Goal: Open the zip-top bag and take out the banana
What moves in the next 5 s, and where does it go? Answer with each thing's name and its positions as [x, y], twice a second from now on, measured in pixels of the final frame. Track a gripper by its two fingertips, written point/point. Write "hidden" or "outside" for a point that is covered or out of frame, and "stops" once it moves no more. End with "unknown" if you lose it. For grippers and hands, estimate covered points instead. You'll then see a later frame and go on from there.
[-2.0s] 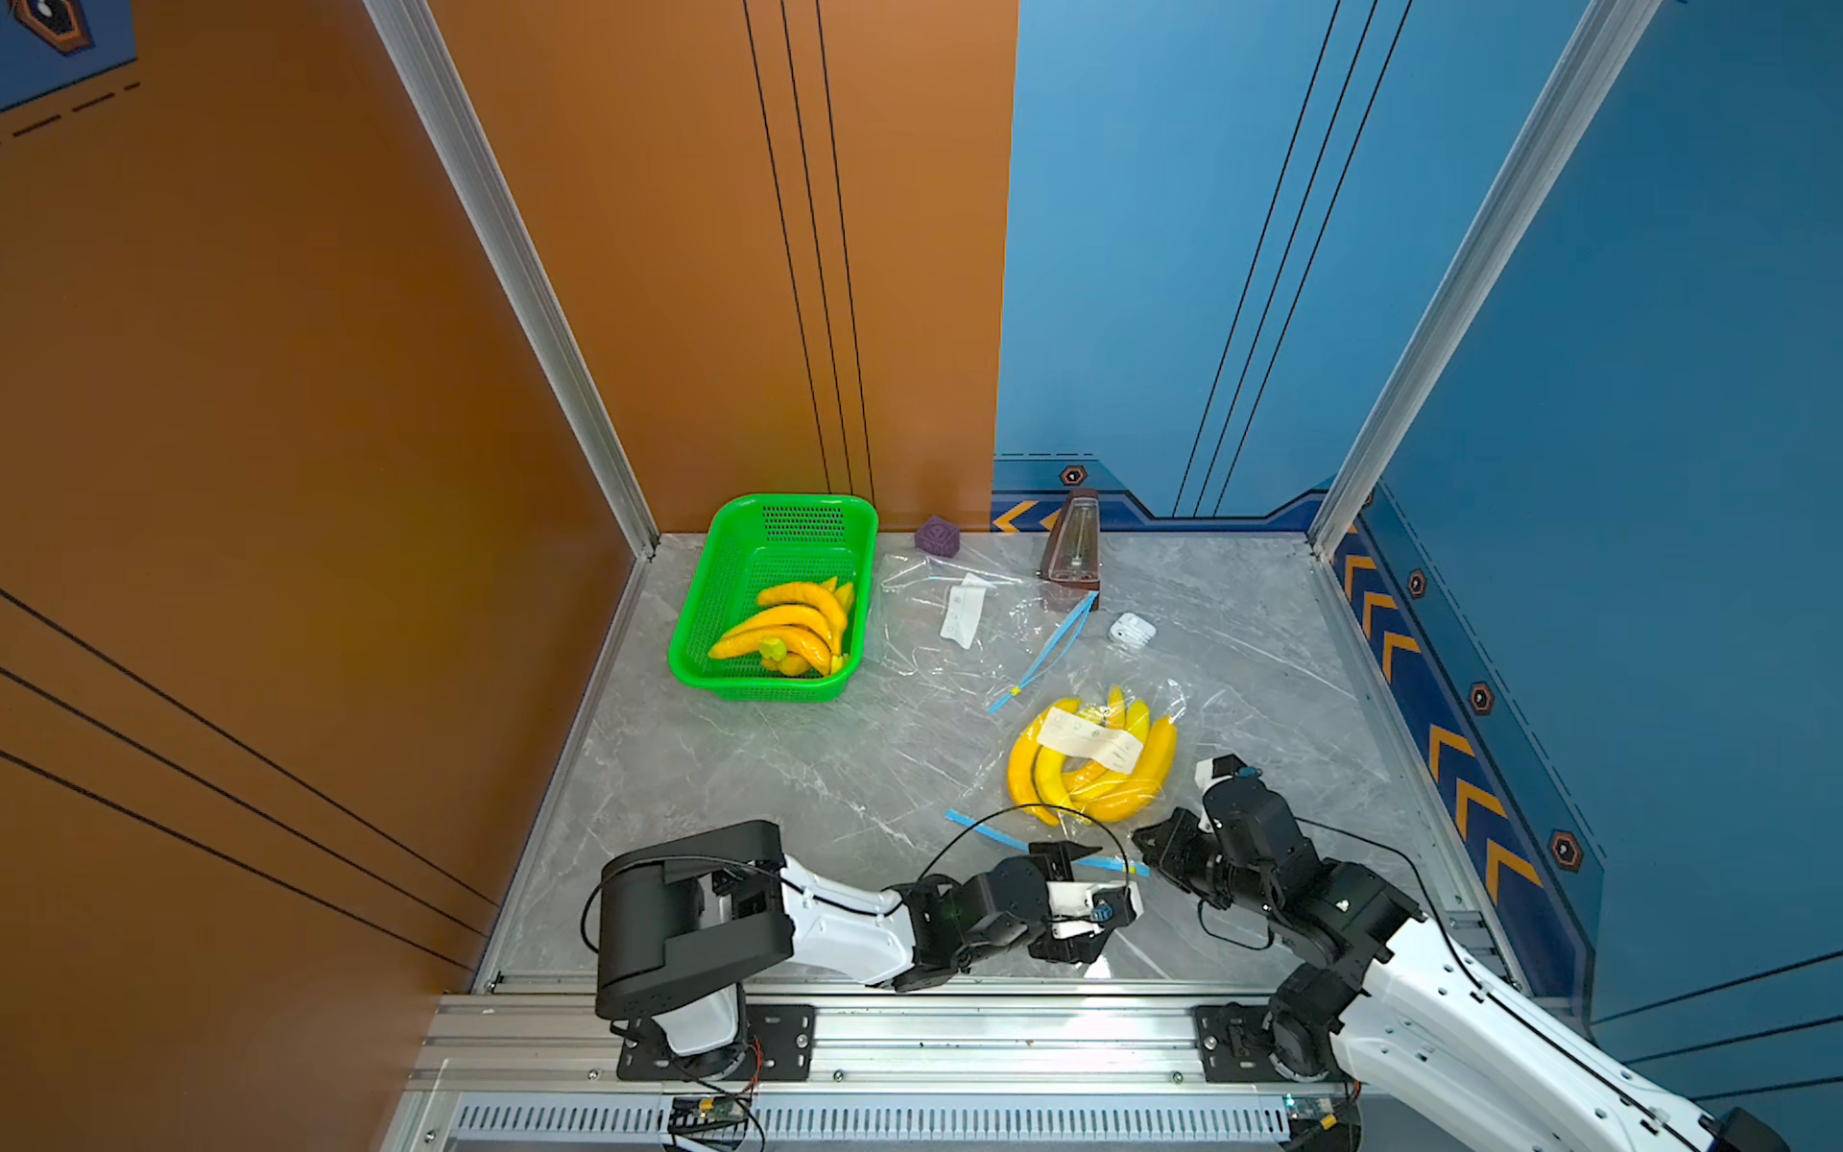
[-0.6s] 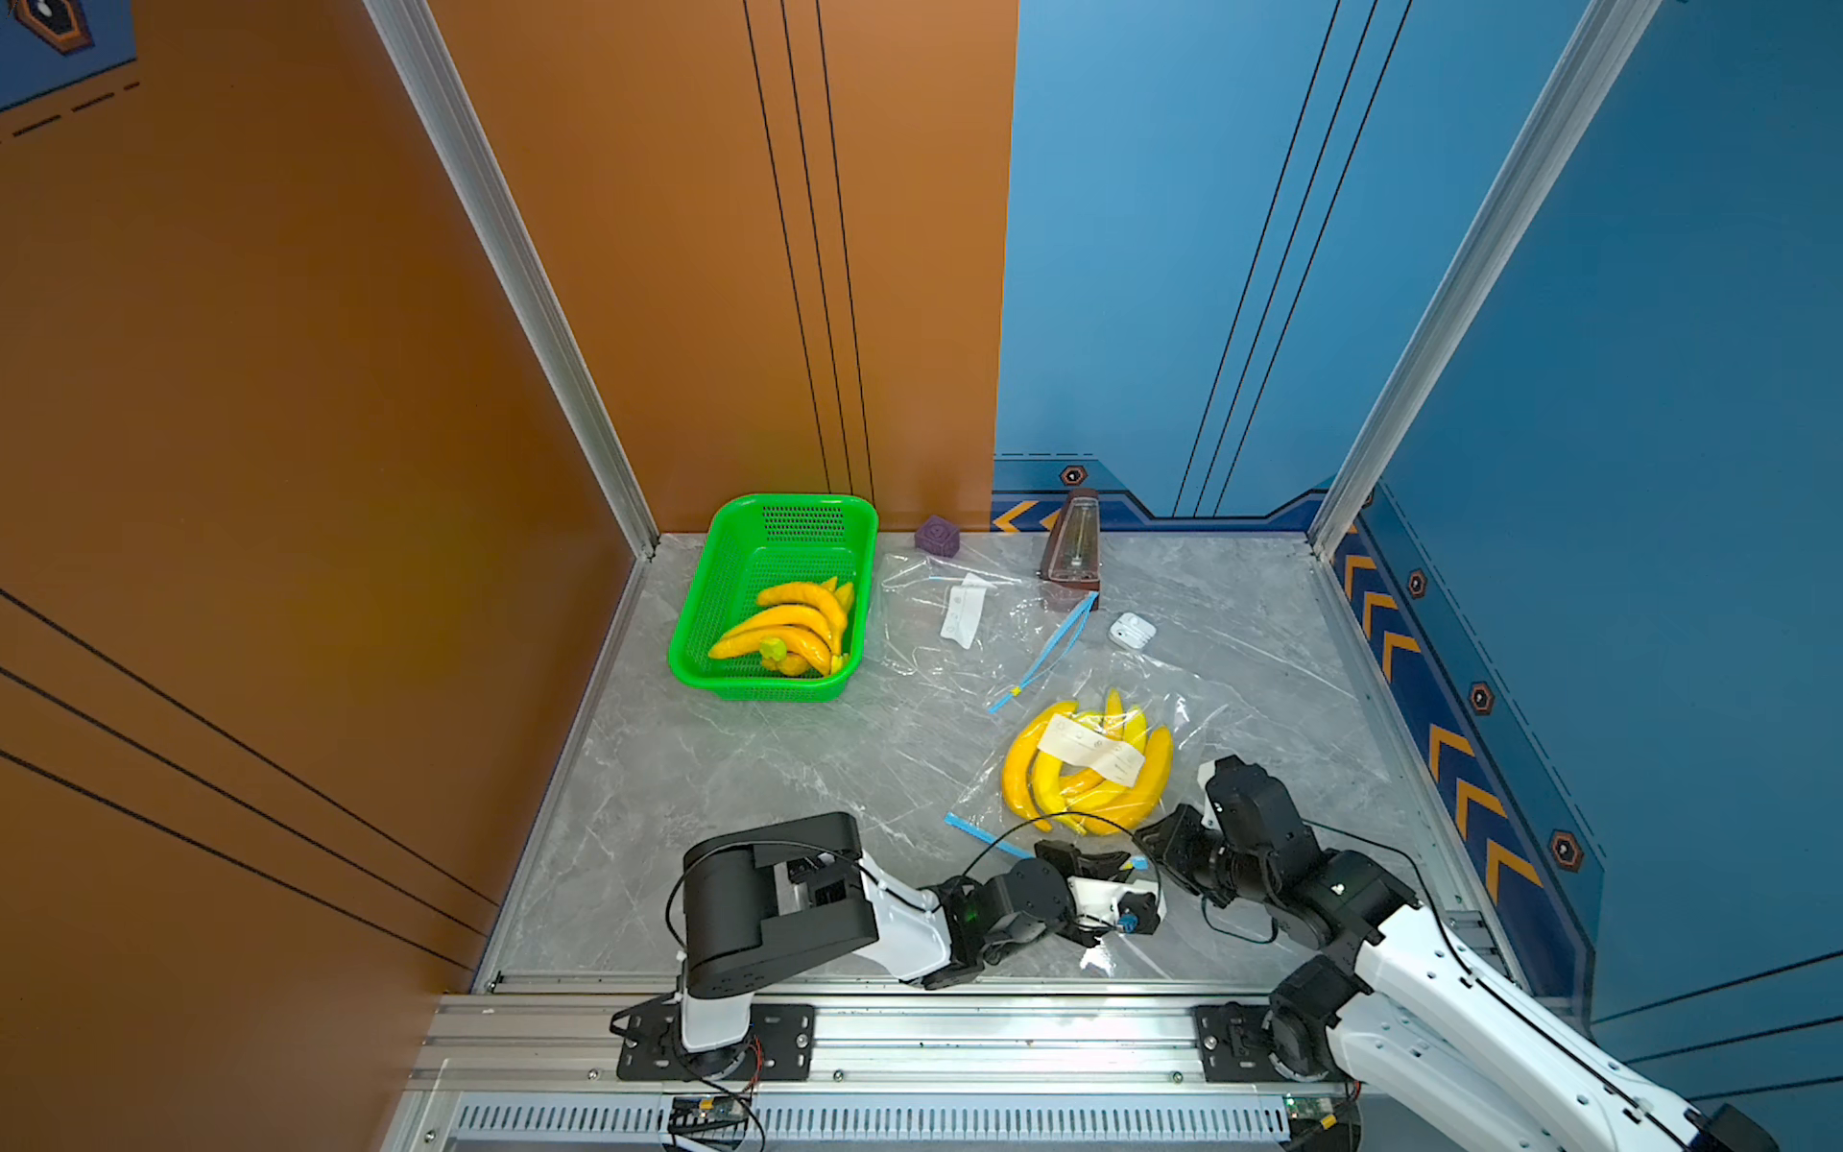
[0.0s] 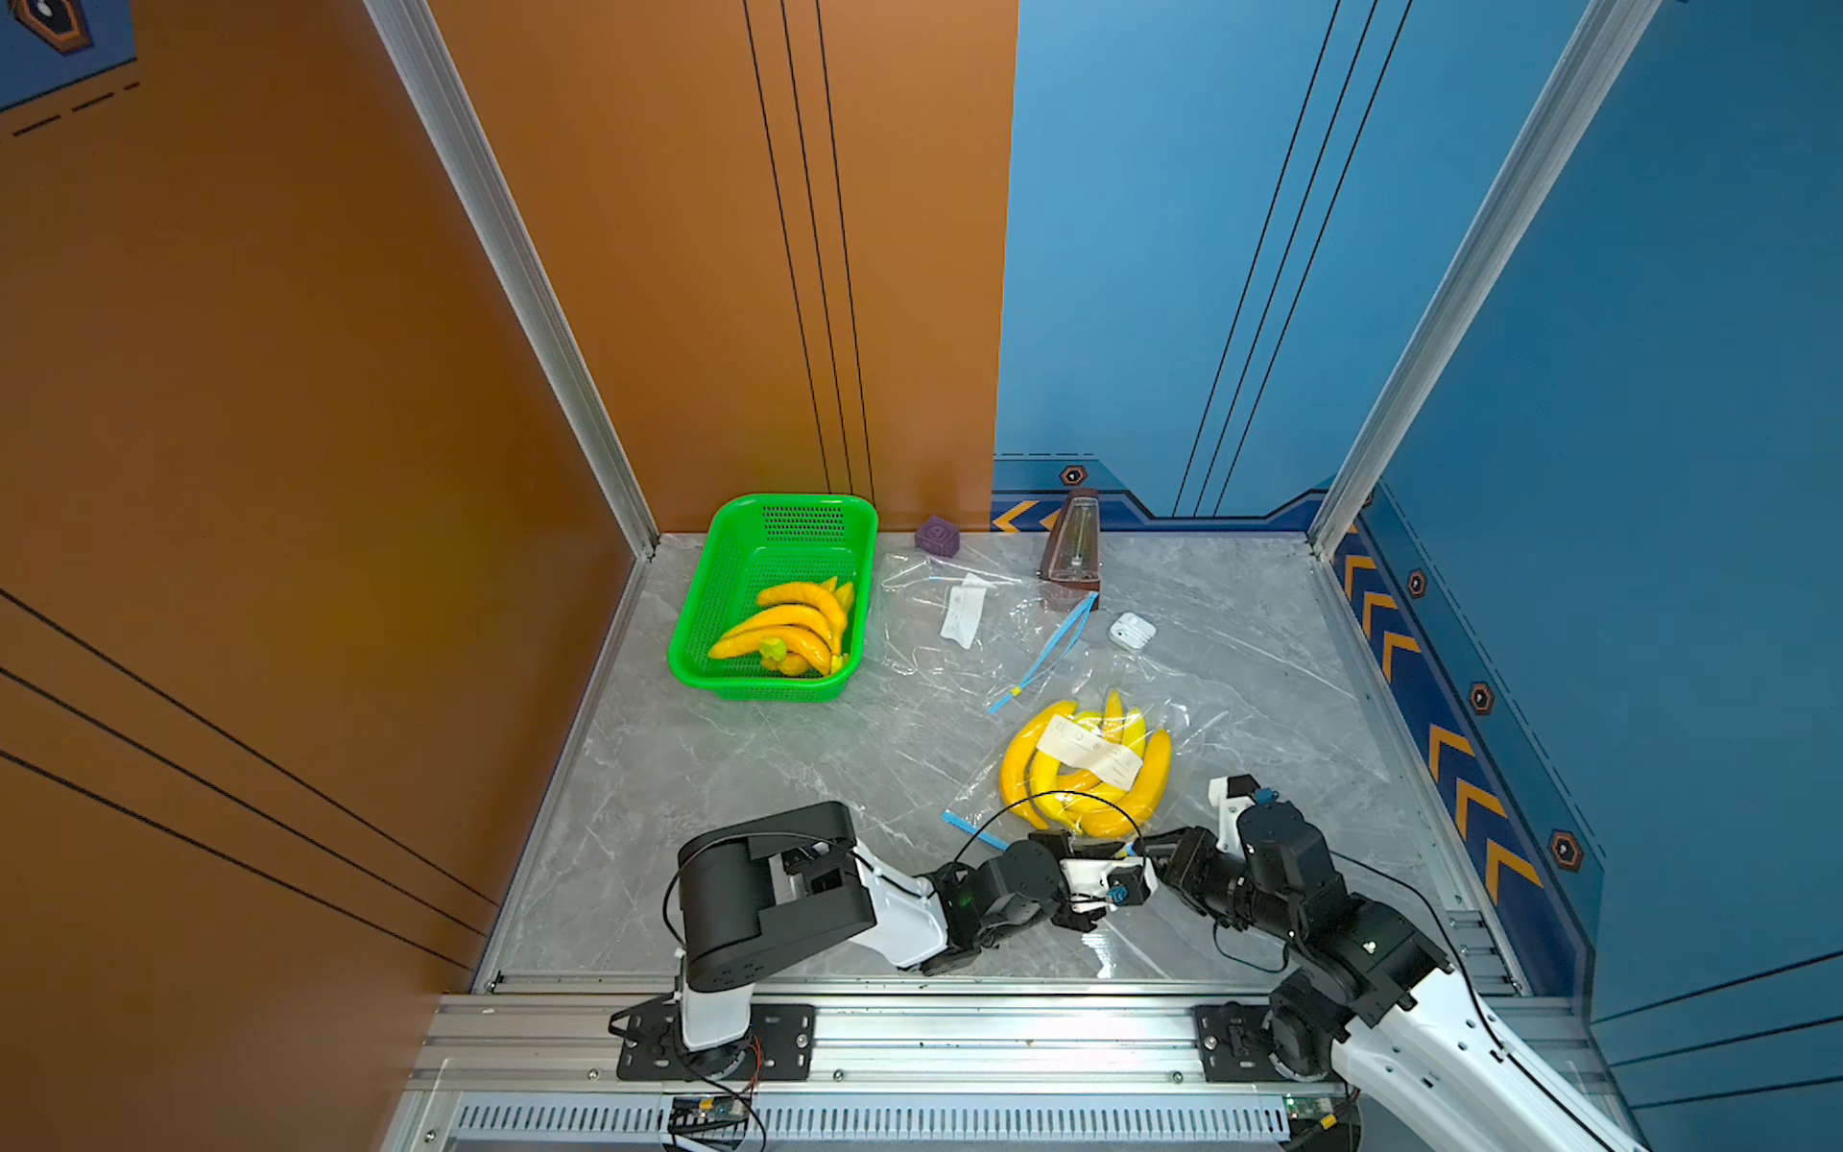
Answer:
robot's left gripper: [1122, 845]/[1125, 855] [1122, 842]/[1126, 857] [1121, 836]/[1129, 863] [1127, 843]/[1131, 861] [1127, 847]/[1130, 857] [1128, 844]/[1130, 852] [1117, 846]/[1120, 853] [1079, 851]/[1081, 858] [1046, 846]/[1049, 852] [1014, 845]/[1017, 852] [1000, 846]/[1004, 852]
robot's right gripper: [1135, 846]/[1147, 856] [1128, 843]/[1130, 844] [1135, 845]/[1136, 846] [1134, 844]/[1134, 845] [1135, 843]/[1136, 844] [1137, 841]/[1138, 841] [1143, 840]/[1144, 841] [1156, 832]/[1157, 832] [1173, 828]/[1174, 828] [1186, 826]/[1187, 827] [1201, 827]/[1202, 828]

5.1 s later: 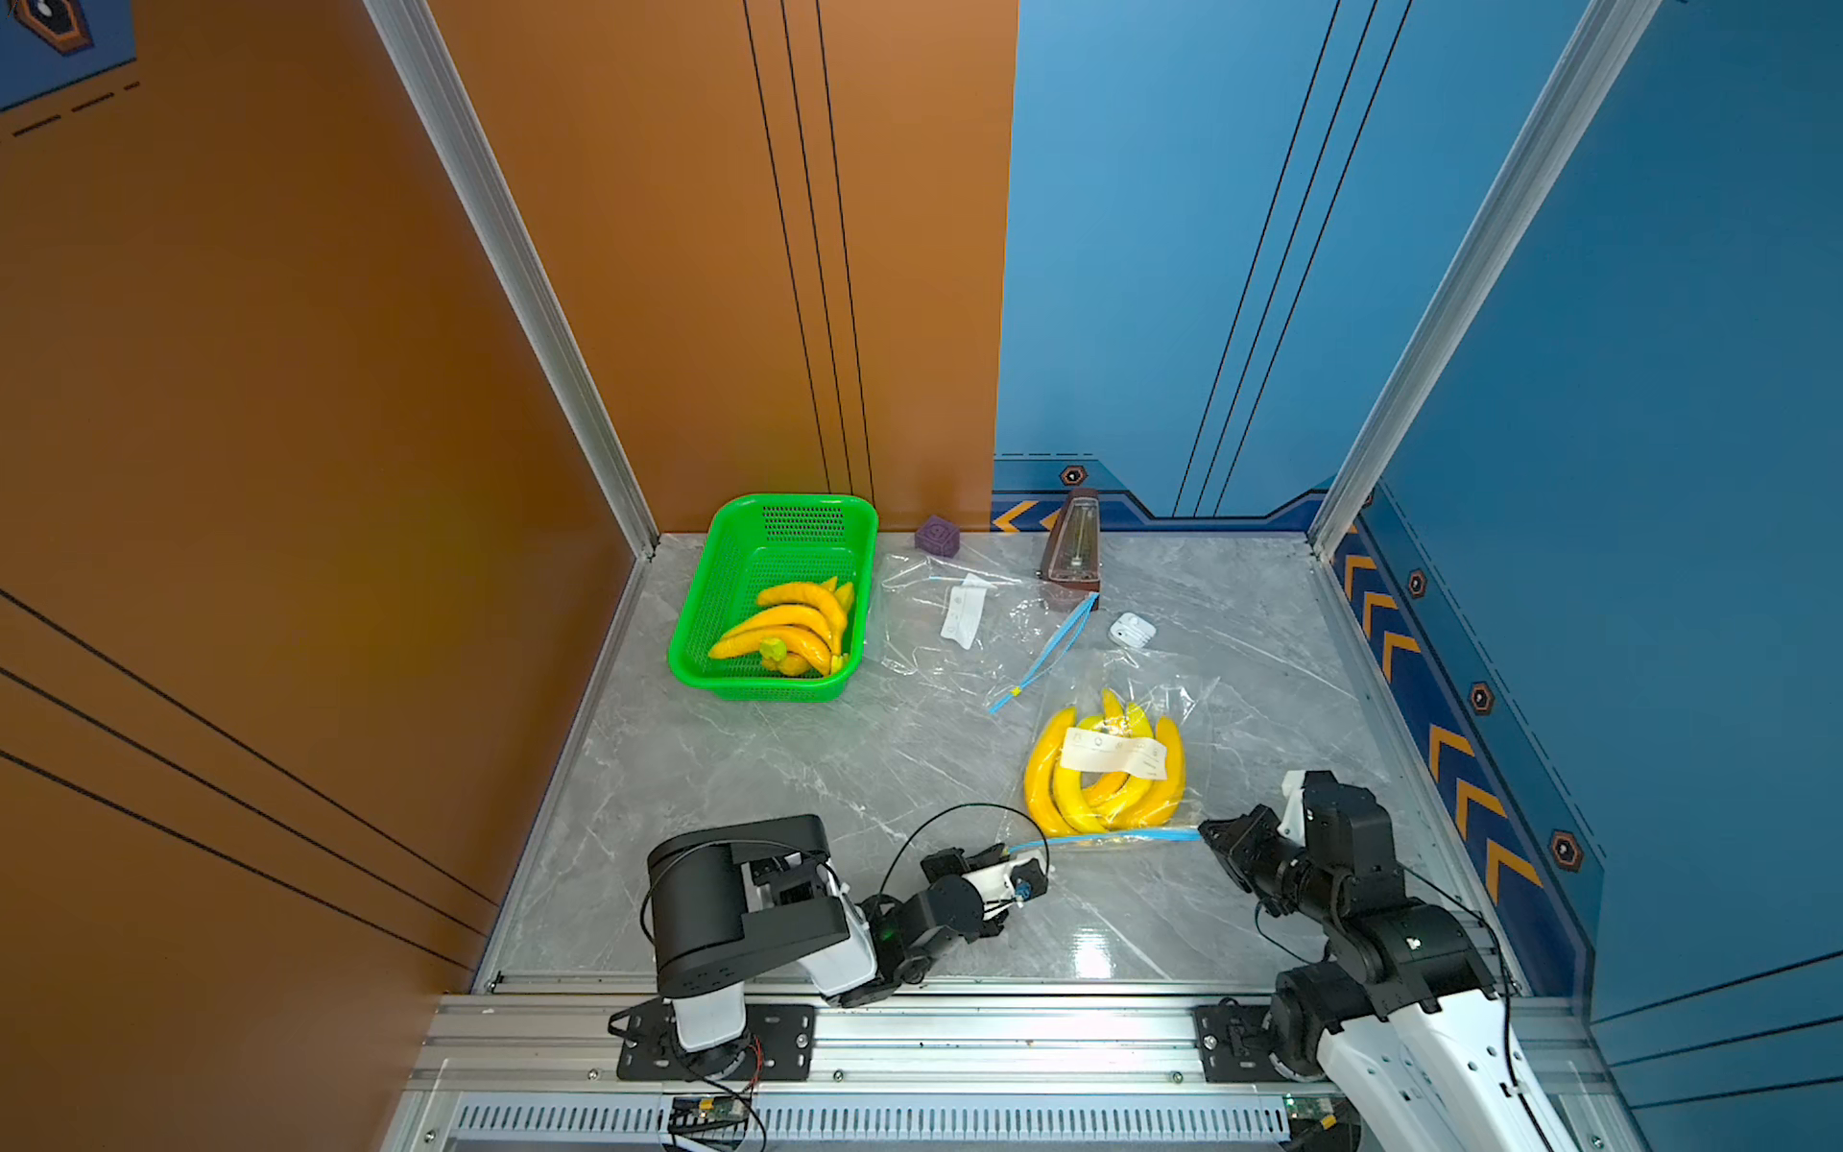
yellow banana: [1068, 783] [1069, 784] [1071, 786] [1071, 786] [1071, 786] [1071, 786] [1077, 781] [1083, 776] [1090, 771] [1099, 763] [1108, 755]
yellow banana: [1040, 769] [1040, 769] [1045, 772] [1045, 772] [1045, 772] [1045, 772] [1051, 768] [1057, 764] [1064, 759] [1072, 753] [1079, 746]
robot's left gripper: [1000, 847]/[1003, 853] [997, 844]/[1004, 856] [1046, 821]/[1072, 881] [1065, 832]/[1076, 873] [1054, 855]/[1057, 873] [1056, 843]/[1060, 868] [1055, 845]/[1059, 866] [1057, 851]/[1059, 858] [1084, 809]/[1085, 811] [1101, 786]/[1102, 788] [1104, 787]/[1105, 788]
robot's right gripper: [1203, 827]/[1203, 828] [1207, 829]/[1207, 830] [1199, 844]/[1218, 865] [1207, 849]/[1230, 872] [1208, 848]/[1230, 870] [1208, 848]/[1230, 870] [1208, 848]/[1230, 869] [1208, 848]/[1230, 869] [1217, 830]/[1246, 855] [1170, 831]/[1189, 842] [1137, 821]/[1166, 825]

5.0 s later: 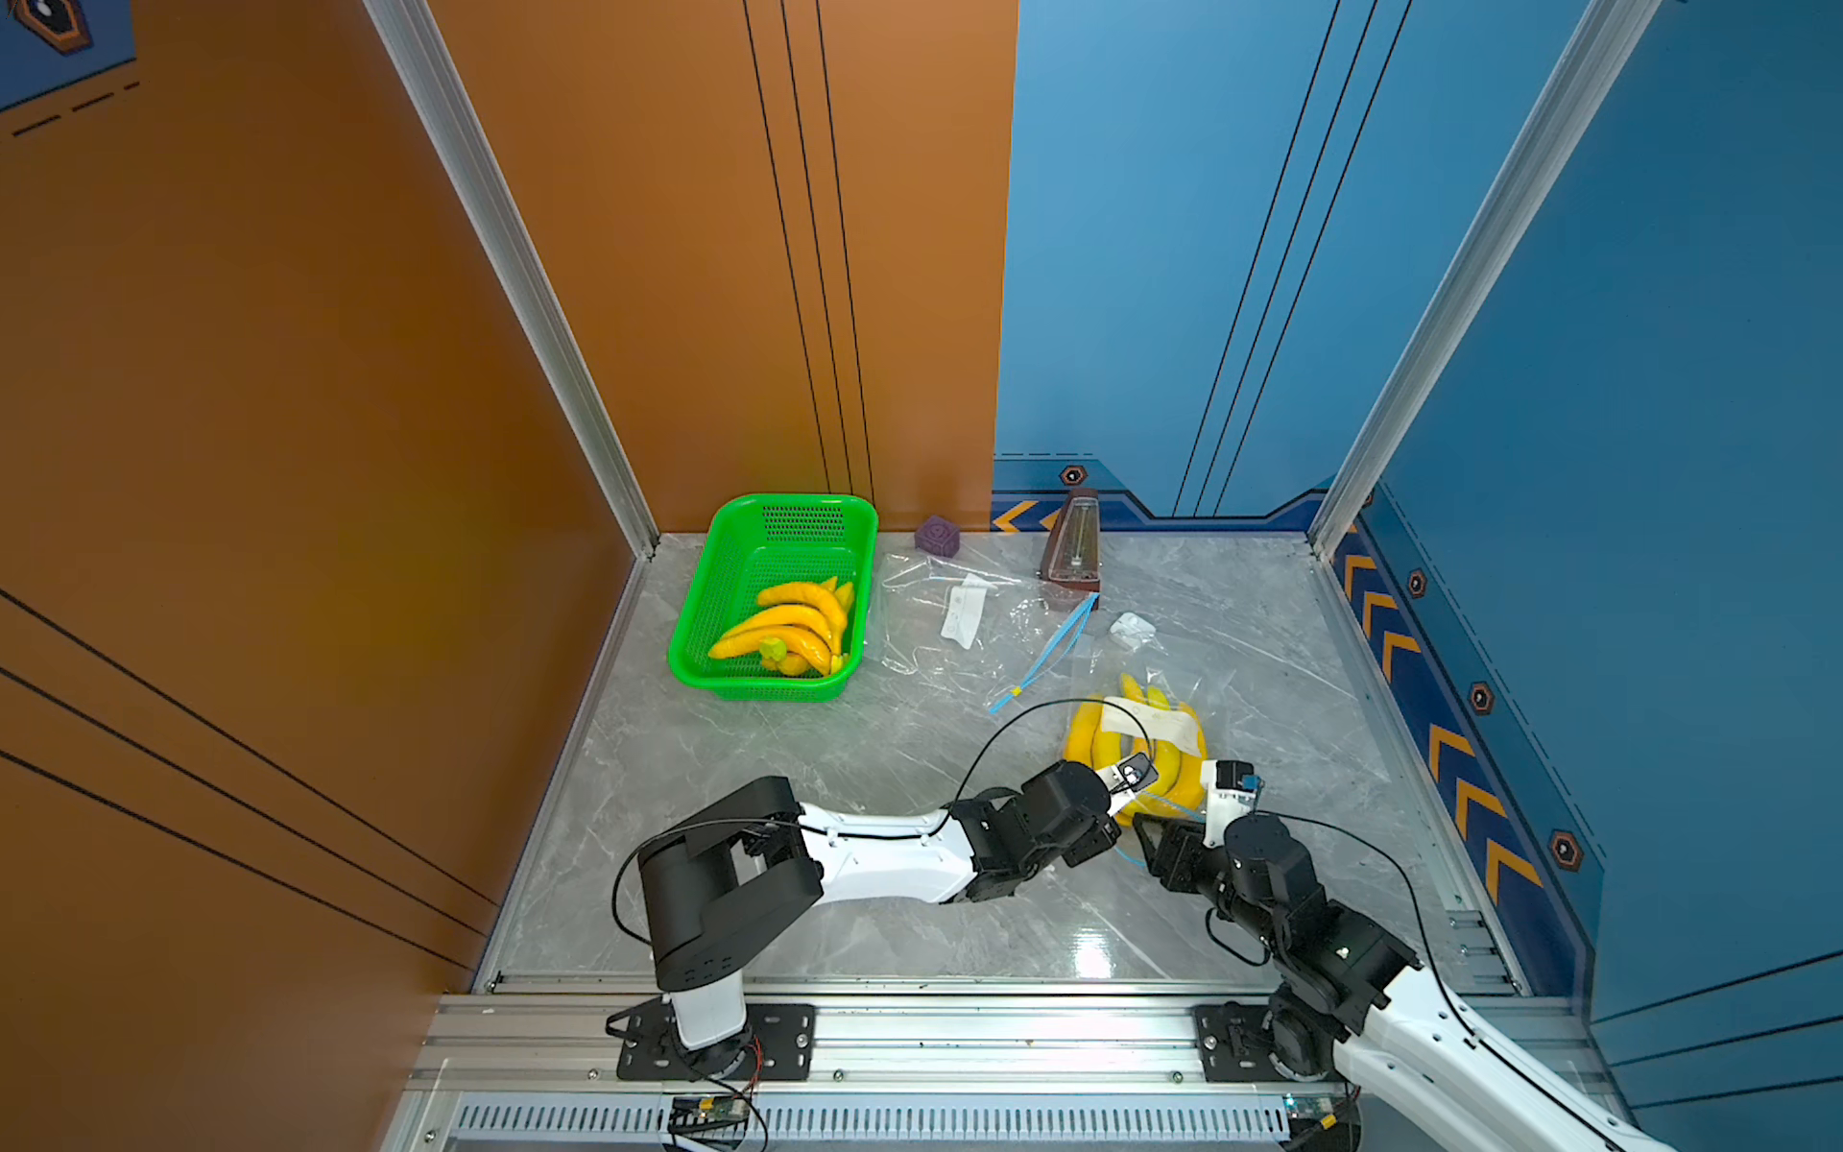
yellow banana: [1109, 755] [1109, 749] [1112, 743] [1101, 738] [1100, 737] [1103, 737] [1108, 746] [1112, 757] [1101, 821] [1070, 855] [983, 785]
robot's left gripper: [1104, 787]/[1106, 788] [1105, 786]/[1106, 788] [1108, 784]/[1109, 785] [1107, 783]/[1108, 784] [1101, 773]/[1102, 775] [1102, 774]/[1103, 776] [1100, 771]/[1101, 773] [1090, 767]/[1092, 768] [1076, 749]/[1099, 774] [977, 725]/[1026, 755] [808, 730]/[870, 735]
robot's right gripper: [1135, 819]/[1165, 823] [1116, 803]/[1155, 804] [1117, 777]/[1161, 778] [1100, 776]/[1134, 775] [1093, 770]/[1126, 767] [1095, 770]/[1117, 769] [1087, 765]/[1105, 763] [1093, 796]/[1111, 795] [1101, 852]/[1119, 850] [1077, 922]/[1095, 912] [999, 904]/[1018, 888]

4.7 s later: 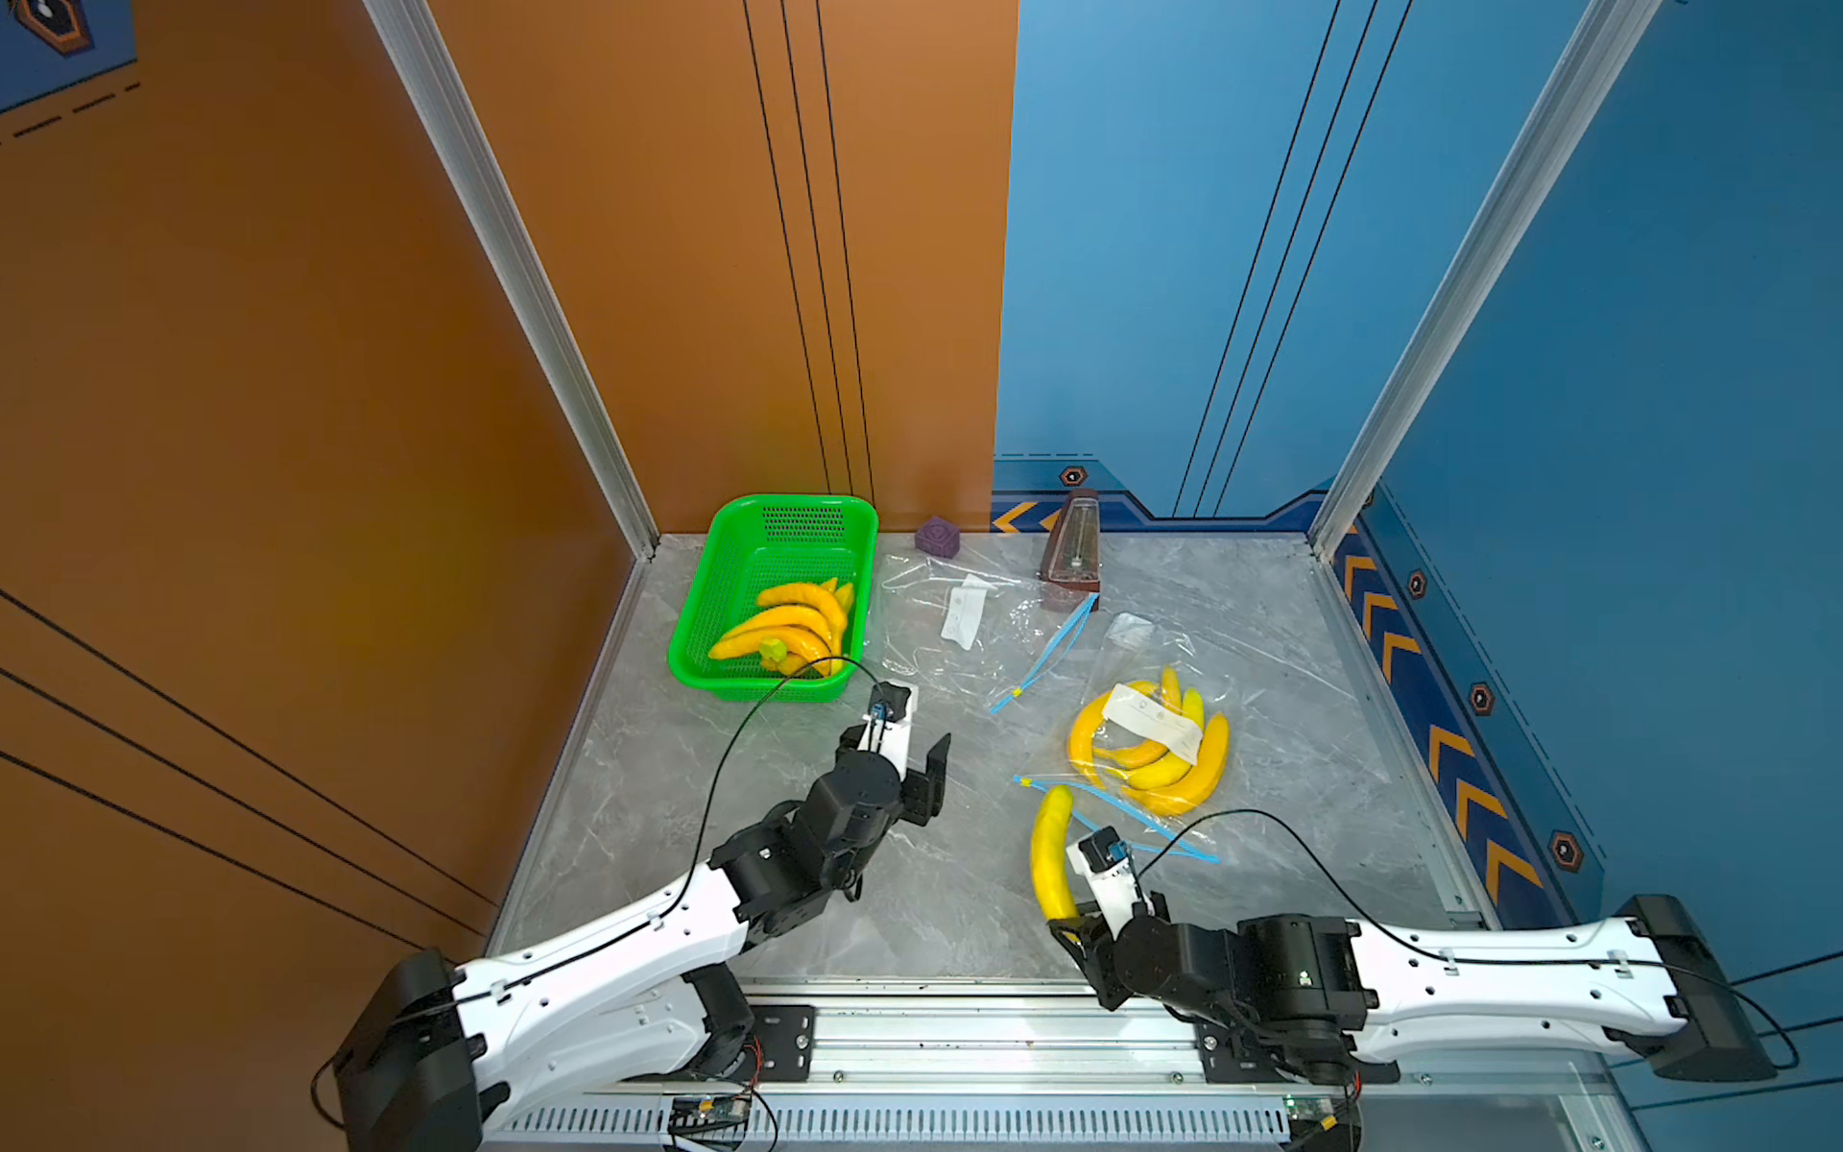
yellow banana: [1048, 855] [939, 739] [845, 642] [810, 627] [784, 618] stops
robot's left gripper: [896, 722]/[949, 740] [781, 736]/[849, 738] [713, 748]/[787, 737] [705, 756]/[778, 742] [701, 757]/[775, 742] [715, 757]/[787, 745] [878, 743]/[941, 770] [1046, 762]/[1076, 827] [1070, 760]/[1086, 807] [1092, 769]/[1094, 772] [1116, 768]/[1117, 770]
robot's right gripper: [1053, 927]/[1071, 914] [972, 846]/[991, 831] [844, 683]/[860, 668] [801, 653]/[813, 640] [792, 658]/[816, 634] [823, 627]/[855, 603] [1013, 711]/[1054, 700] [1175, 764]/[1216, 775] [1185, 787]/[1226, 800] [1175, 803]/[1212, 814] [1116, 826]/[1144, 827]

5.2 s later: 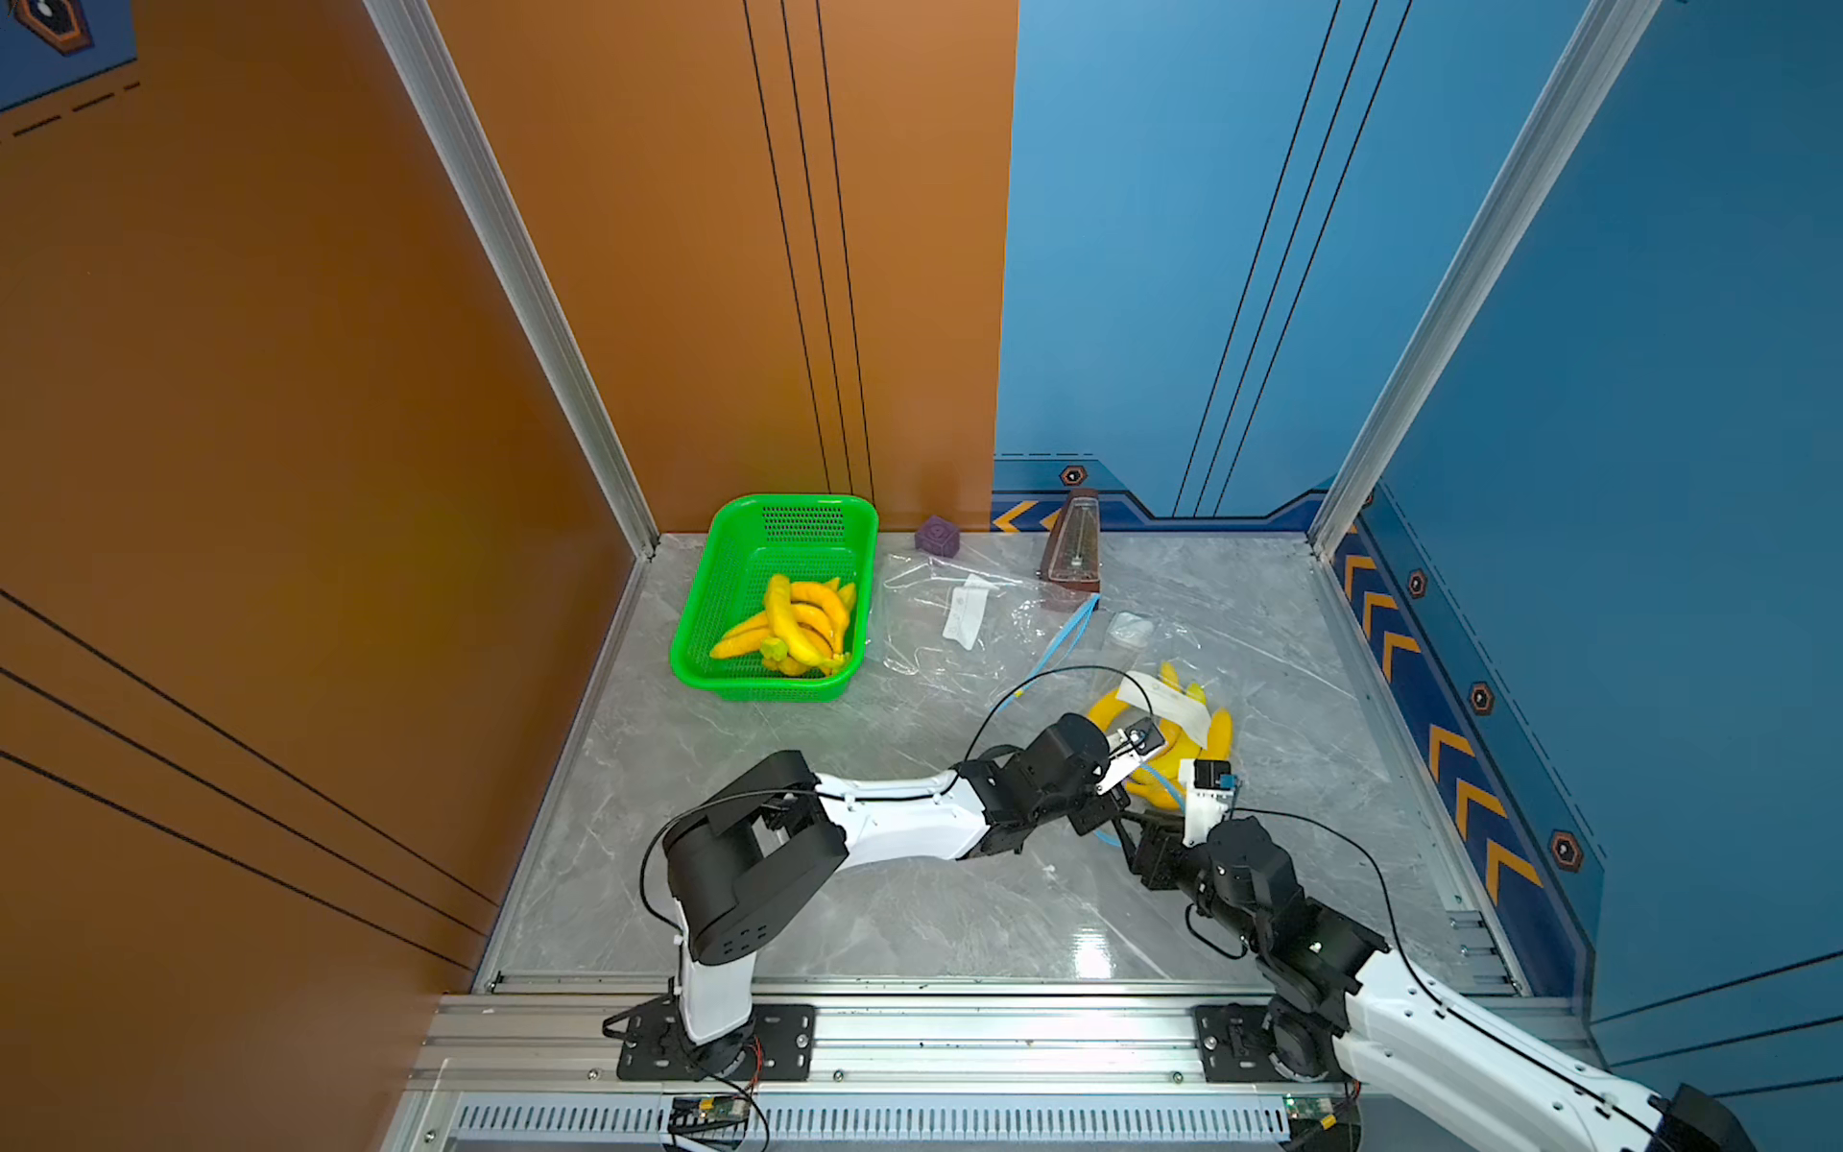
yellow banana: [1100, 720] [1100, 717] [1097, 714] [1091, 712] [1088, 711] [1082, 716] [1079, 730] [1086, 767] [1088, 795] [1087, 808] [1089, 818]
robot's left gripper: [1122, 768]/[1123, 769] [1128, 770]/[1130, 772] [1130, 771]/[1132, 773] [1122, 767]/[1123, 769] [1117, 763]/[1118, 764] [1105, 766]/[1106, 768] [1095, 760]/[1096, 762] [1085, 738]/[1086, 740] [1090, 733]/[1092, 736] [1090, 733]/[1094, 738] [1100, 743]/[1105, 748]
robot's right gripper: [1114, 815]/[1143, 816] [1109, 804]/[1136, 804] [1089, 780]/[1118, 778] [1084, 765]/[1101, 764] [1075, 769]/[1088, 766] [1067, 768]/[1077, 766] [1059, 786]/[1067, 784] [1081, 817]/[1089, 814] [1078, 860]/[1087, 857] [1082, 881]/[1100, 874] [1069, 870]/[1111, 856]

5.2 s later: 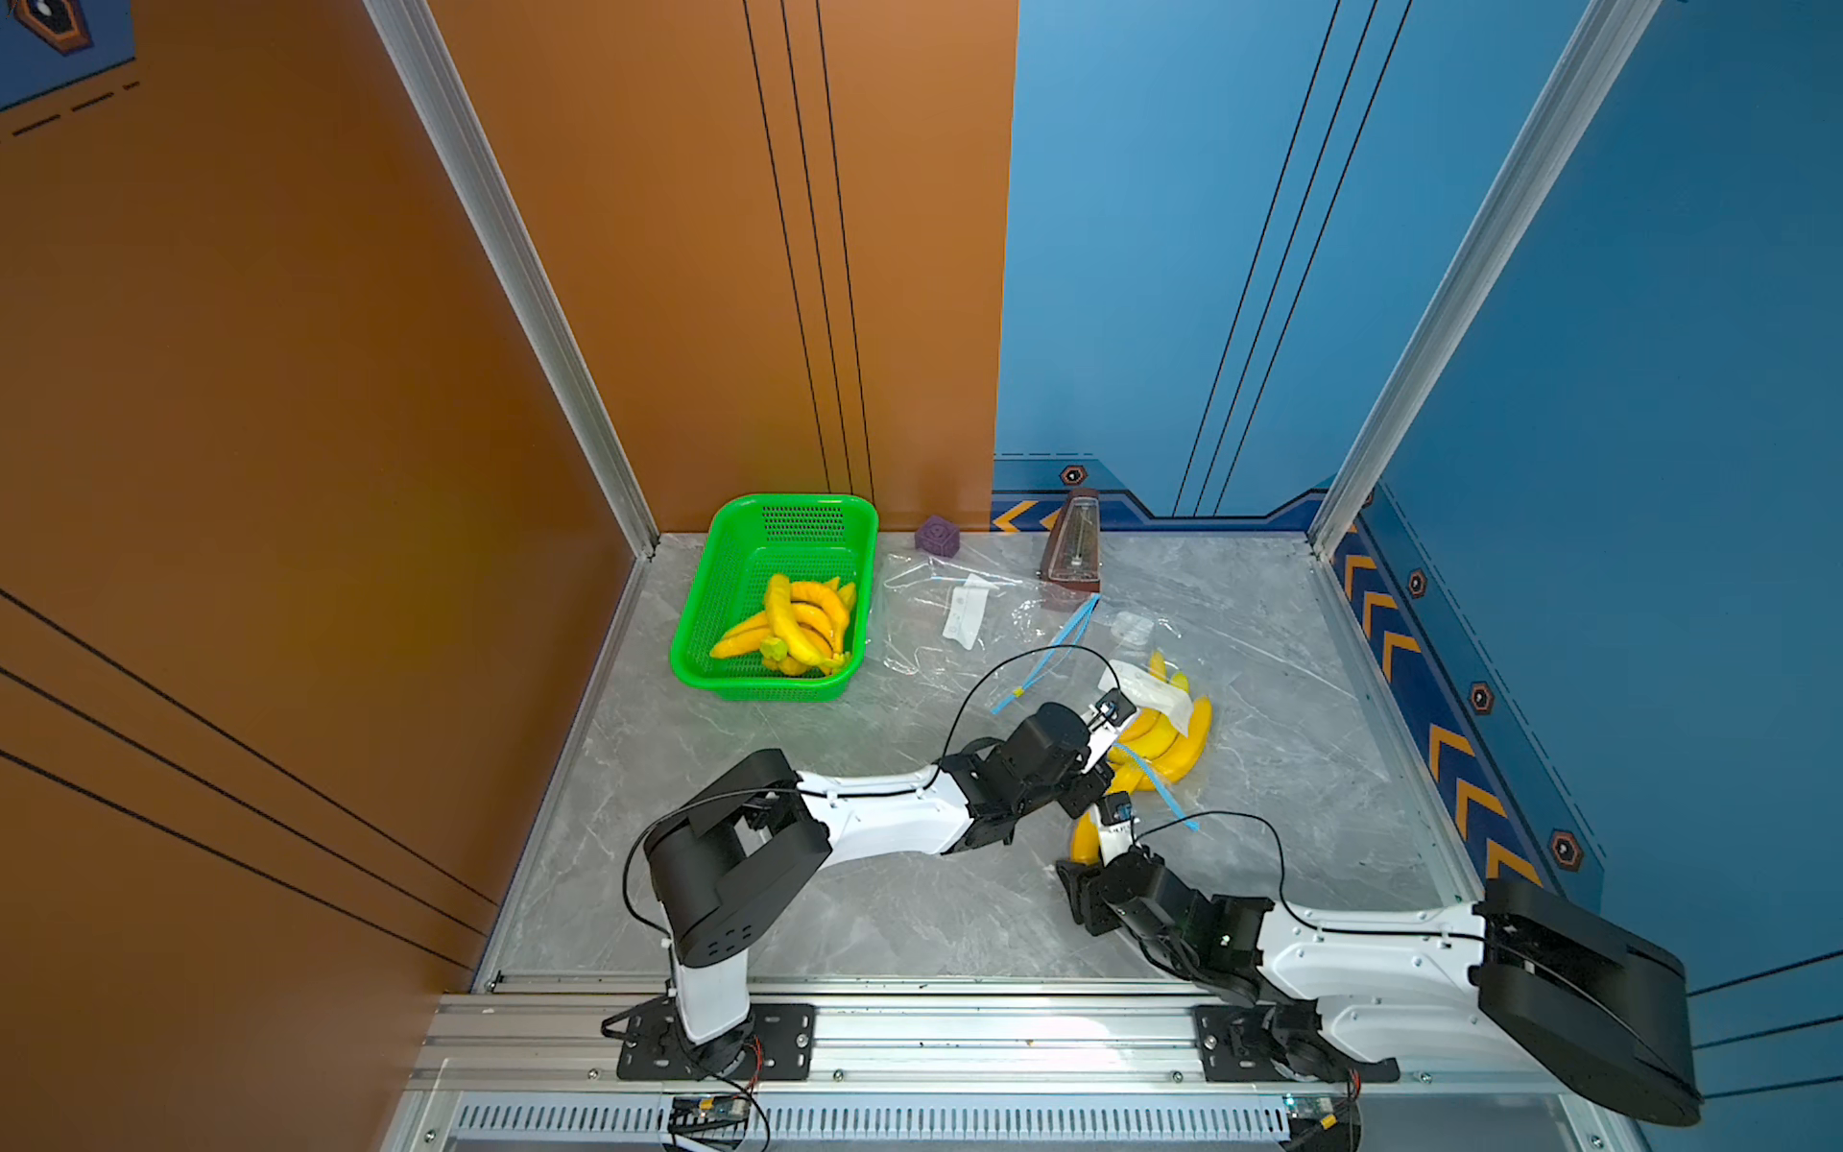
yellow banana: [786, 622] [786, 622] [786, 622] [786, 622] [786, 622] [780, 619] [778, 619] [769, 621] [760, 620] [749, 613] [743, 604]
yellow banana: [1091, 821] [1080, 824] [1048, 844] [948, 757] [838, 634] [795, 605] [789, 588] [793, 608] stops
robot's left gripper: [1103, 745]/[1108, 750] [1094, 734]/[1100, 740] [1027, 709]/[1073, 743] [790, 679]/[868, 684] [725, 732]/[805, 721] [709, 747]/[789, 731] [707, 751]/[788, 734] [705, 751]/[787, 733] [706, 751]/[788, 734] [762, 746]/[842, 743] [936, 718]/[999, 763]
robot's right gripper: [1059, 866]/[1099, 853] [1057, 874]/[1080, 865] [1033, 921]/[1054, 905] [974, 835]/[995, 819] [833, 693]/[852, 677] [792, 653]/[808, 639] [780, 625]/[796, 615] [773, 627]/[797, 613] [787, 606]/[821, 588] [903, 645]/[942, 628] [1078, 744]/[1123, 738]

